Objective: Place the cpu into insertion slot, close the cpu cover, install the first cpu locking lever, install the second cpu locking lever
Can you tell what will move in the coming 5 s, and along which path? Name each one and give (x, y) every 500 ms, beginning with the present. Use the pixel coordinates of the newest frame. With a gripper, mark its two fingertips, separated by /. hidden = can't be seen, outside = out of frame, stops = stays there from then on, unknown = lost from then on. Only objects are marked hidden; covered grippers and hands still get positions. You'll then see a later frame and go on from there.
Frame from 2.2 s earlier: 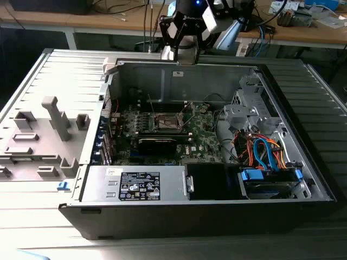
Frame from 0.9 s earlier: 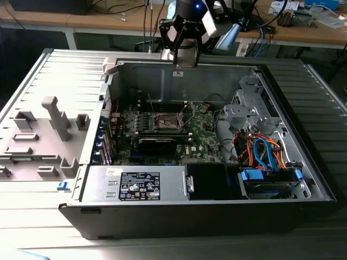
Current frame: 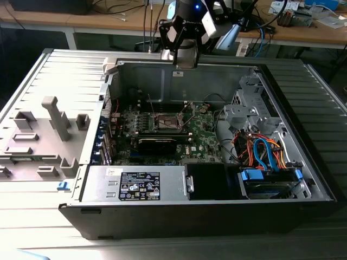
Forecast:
silver CPU chip: (186, 63) (186, 65) (185, 66) (185, 66) (185, 67) (185, 67) (185, 68) stops
gripper: (194, 65)/(176, 63) (193, 68)/(176, 66) (193, 68)/(176, 67) (193, 68)/(176, 67) (193, 68)/(176, 67) (193, 69)/(176, 68) (193, 70)/(175, 69) stops

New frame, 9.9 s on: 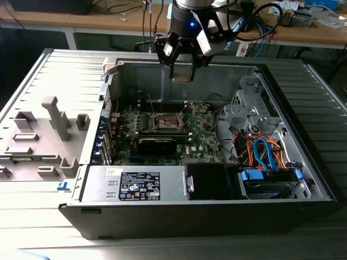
silver CPU chip: (182, 76) (181, 77) (180, 78) (180, 78) (179, 79) (178, 79) (178, 80) (177, 80) (176, 81) (175, 82) (175, 84)
gripper: (190, 78)/(173, 77) (189, 78)/(172, 77) (189, 79)/(171, 78) (188, 79)/(171, 78) (188, 80)/(170, 79) (187, 80)/(169, 79) (186, 81)/(169, 80) (186, 81)/(168, 80) (185, 82)/(167, 81) (184, 84)/(166, 83) (184, 85)/(166, 84)

